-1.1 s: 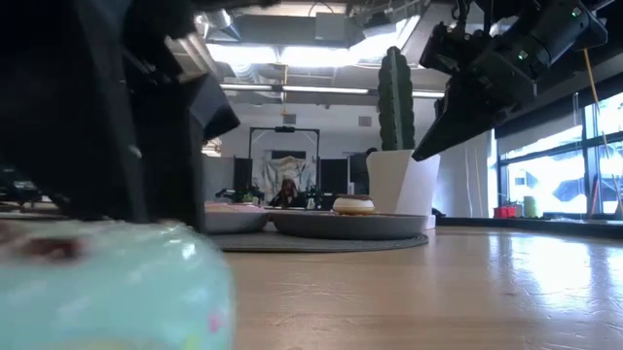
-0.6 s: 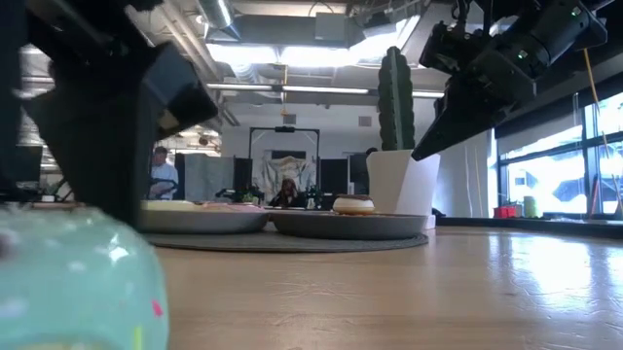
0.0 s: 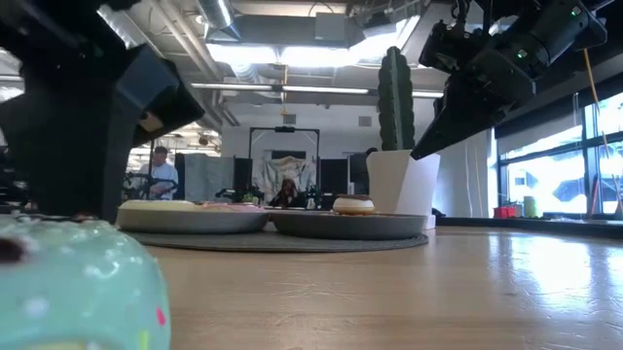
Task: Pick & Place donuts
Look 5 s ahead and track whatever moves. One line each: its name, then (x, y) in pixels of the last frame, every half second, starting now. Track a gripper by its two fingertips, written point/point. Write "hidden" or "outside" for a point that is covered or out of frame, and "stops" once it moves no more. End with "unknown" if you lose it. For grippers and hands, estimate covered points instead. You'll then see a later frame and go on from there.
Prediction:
mint green frosted donut: (24, 310) (21, 305) (16, 273) (77, 227) (182, 167) (199, 172) (196, 190) stops
robot's left gripper: (93, 230)/outside (66, 226)/outside (16, 270)/outside (147, 121)/(145, 120) (188, 132)/(188, 132) (193, 163)/(193, 163) (188, 188)/(189, 188) (187, 188)/(191, 187) (184, 165)/(190, 163) (190, 73)/(183, 61) (170, 83)/(162, 72)
robot's right gripper: (415, 154)/(413, 156) (415, 154)/(413, 156) (415, 154)/(413, 156) (413, 153)/(411, 155) (413, 153)/(411, 155) (412, 152)/(411, 154) (413, 153)/(411, 155) (413, 153)/(411, 155) (414, 142)/(413, 145) (455, 95)/(451, 104) (473, 90)/(467, 101)

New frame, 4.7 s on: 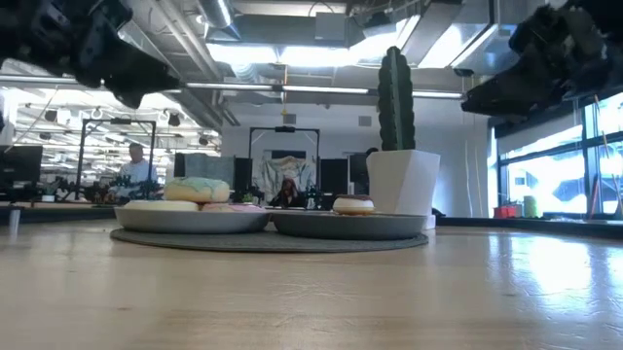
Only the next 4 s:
robot's left gripper: (177, 80)/(167, 69) (165, 77)/(156, 65) (167, 86)/(160, 75) stops
robot's right gripper: (467, 94)/(462, 105) (476, 93)/(470, 104) (490, 77)/(480, 88) (491, 79)/(480, 89) (502, 73)/(488, 82) (482, 91)/(477, 97) (477, 99)/(475, 105) stops

